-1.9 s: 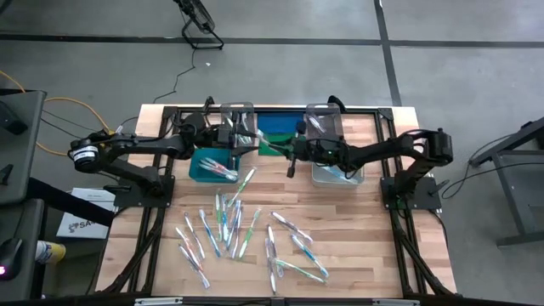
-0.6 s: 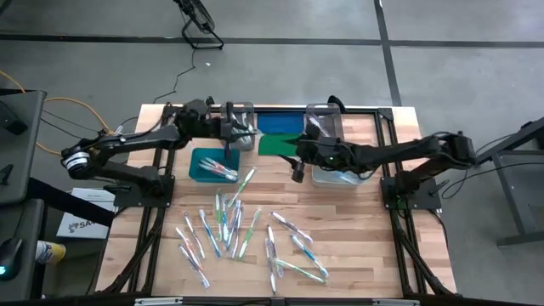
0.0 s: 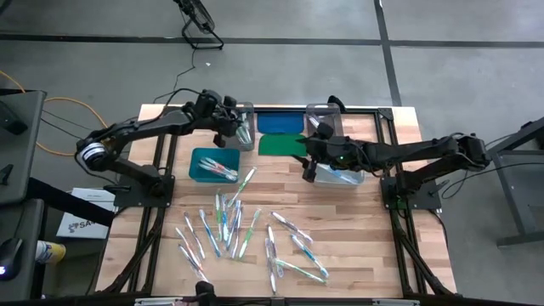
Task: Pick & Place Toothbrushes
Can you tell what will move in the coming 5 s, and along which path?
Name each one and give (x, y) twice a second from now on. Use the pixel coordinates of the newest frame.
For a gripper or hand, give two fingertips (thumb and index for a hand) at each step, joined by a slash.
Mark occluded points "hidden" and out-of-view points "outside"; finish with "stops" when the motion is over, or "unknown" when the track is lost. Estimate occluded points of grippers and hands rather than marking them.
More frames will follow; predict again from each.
green wrapped toothbrush: (242, 186) (242, 186) (242, 186) (242, 186) (242, 186) (242, 186) (242, 186) (241, 187) (241, 189) (249, 197) (256, 202)
robot's left gripper: (244, 125)/(243, 125) (244, 126)/(241, 132) (242, 123)/(241, 131) (234, 163)/(232, 172) (232, 180)/(232, 189) (234, 182)/(237, 190) (236, 185)/(240, 192) (240, 188)/(244, 195) (236, 192)/(240, 198) (245, 205)/(245, 205) (251, 205)/(252, 210)
robot's right gripper: (291, 154)/(296, 141) (292, 156)/(297, 143) (294, 163)/(298, 150) (297, 164)/(301, 152) (303, 167)/(308, 156) (307, 178)/(312, 166) (320, 188)/(324, 176) (330, 195)/(334, 183) (331, 199)/(336, 186) stops

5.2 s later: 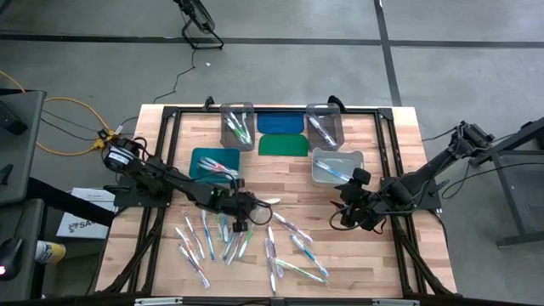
green wrapped toothbrush: (258, 202) (258, 202) (259, 204) (263, 204) (269, 201) (269, 201) (270, 201) (272, 201) (272, 202) (270, 189) (255, 154)
robot's left gripper: (253, 203)/(253, 208) (252, 203)/(252, 208) (254, 203)/(254, 208) (256, 202)/(256, 202) (259, 186)/(259, 186) (260, 190)/(255, 197) (267, 189)/(262, 197) (267, 196)/(263, 201) (265, 199)/(265, 199) (265, 185)/(265, 185) (247, 139)/(247, 139)
robot's right gripper: (331, 201)/(335, 188) (331, 202)/(335, 189) (331, 202)/(335, 189) (328, 200)/(332, 187) (324, 188)/(329, 176) (324, 190)/(329, 178) (323, 193)/(328, 181) (323, 194)/(327, 182) (323, 194)/(327, 182) (323, 194)/(327, 182) (320, 189)/(325, 177)

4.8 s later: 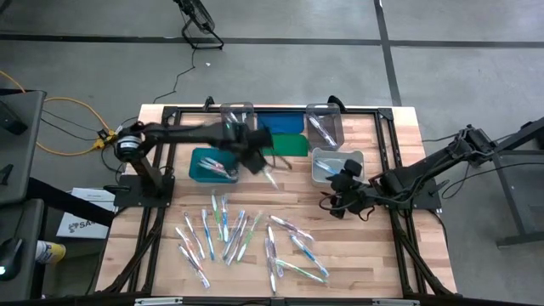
green wrapped toothbrush: (264, 170) (241, 129) stops
hand on the left: outside (181, 303)/(174, 298) (182, 289)/(176, 282) (182, 276)/(177, 266) (183, 270)/(178, 260) (183, 271)/(178, 261) outside outside outside outside outside
robot's left gripper: (254, 158)/(254, 158) (234, 123)/(234, 123) (228, 121)/(228, 121) (231, 122)/(231, 122) (234, 118)/(234, 118) (236, 114)/(230, 118) (240, 113)/(237, 119) (239, 136)/(235, 142) (231, 155)/(227, 162) (230, 161)/(226, 168) (229, 161)/(225, 168)
robot's right gripper: (321, 191)/(326, 179) (320, 189)/(325, 177) (320, 183)/(326, 172) (317, 180)/(324, 169) (317, 179)/(324, 168) (317, 181)/(324, 170) (317, 184)/(323, 173) (318, 205)/(322, 194) (313, 233)/(315, 220) (303, 241)/(306, 229) (305, 238)/(308, 229)

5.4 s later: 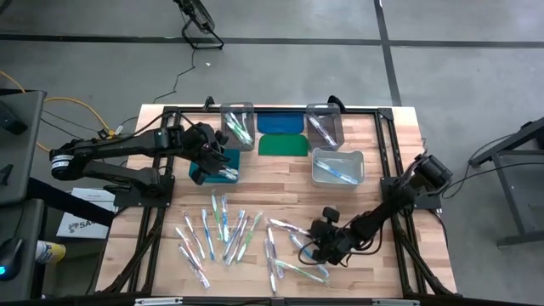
purple wrapped toothbrush: (292, 228) (304, 182) (314, 149) (320, 136) (324, 126) (321, 130) stops
robot's left gripper: (231, 161)/(226, 168) (234, 153)/(230, 160) (238, 144)/(234, 151) (237, 123)/(236, 130) (237, 119)/(236, 127) (237, 120)/(236, 127) (236, 121)/(235, 128) (236, 127)/(234, 135) (234, 144)/(232, 151) (237, 161)/(233, 168) (238, 165)/(234, 172)
robot's right gripper: (307, 235)/(307, 233) (310, 198)/(311, 196) (337, 152)/(339, 150) (340, 134)/(342, 133) (333, 132)/(335, 131) (332, 134)/(341, 128) (335, 153)/(343, 148) (330, 194)/(338, 189) (307, 237)/(312, 229) (298, 248)/(305, 238) (304, 251)/(311, 241)

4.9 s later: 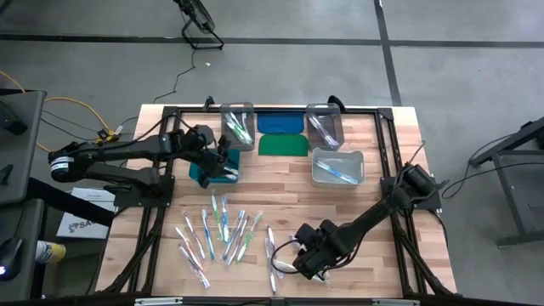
blue wrapped toothbrush: (309, 255) (309, 255) (310, 255) (310, 256) (311, 247) (327, 198) (342, 167) (347, 157) (345, 158) (342, 161) (340, 163)
robot's left gripper: (237, 166)/(234, 173) (238, 165)/(234, 172) (239, 165)/(235, 172) (239, 165)/(235, 171) (240, 156)/(237, 162) (240, 142)/(237, 149) (234, 128)/(233, 135) (229, 131)/(228, 139) (230, 128)/(230, 136) (232, 124)/(232, 131) (233, 122)/(233, 130)
robot's right gripper: (303, 250)/(311, 240) (304, 251)/(310, 240) (303, 253)/(309, 243) (306, 253)/(310, 249) (305, 242)/(306, 241) (327, 192)/(327, 192) (341, 157)/(342, 156) (342, 150)/(342, 149) (339, 155)/(339, 155) (336, 161)/(336, 160) (334, 162)/(334, 162)

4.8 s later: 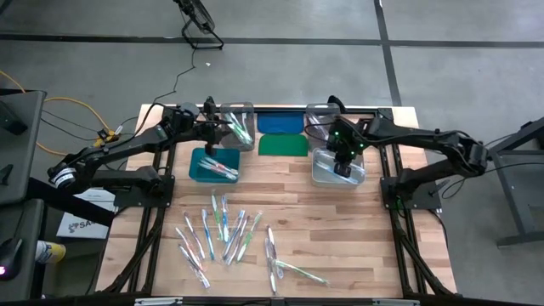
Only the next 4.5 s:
robot's right gripper: (335, 161)/(336, 160) (333, 163)/(334, 162) (332, 168)/(333, 165) (335, 171)/(340, 164) (336, 177)/(341, 170) (329, 211)/(333, 202) (321, 243)/(323, 234) (307, 263)/(308, 253) (297, 275)/(297, 264) (298, 275)/(298, 264)

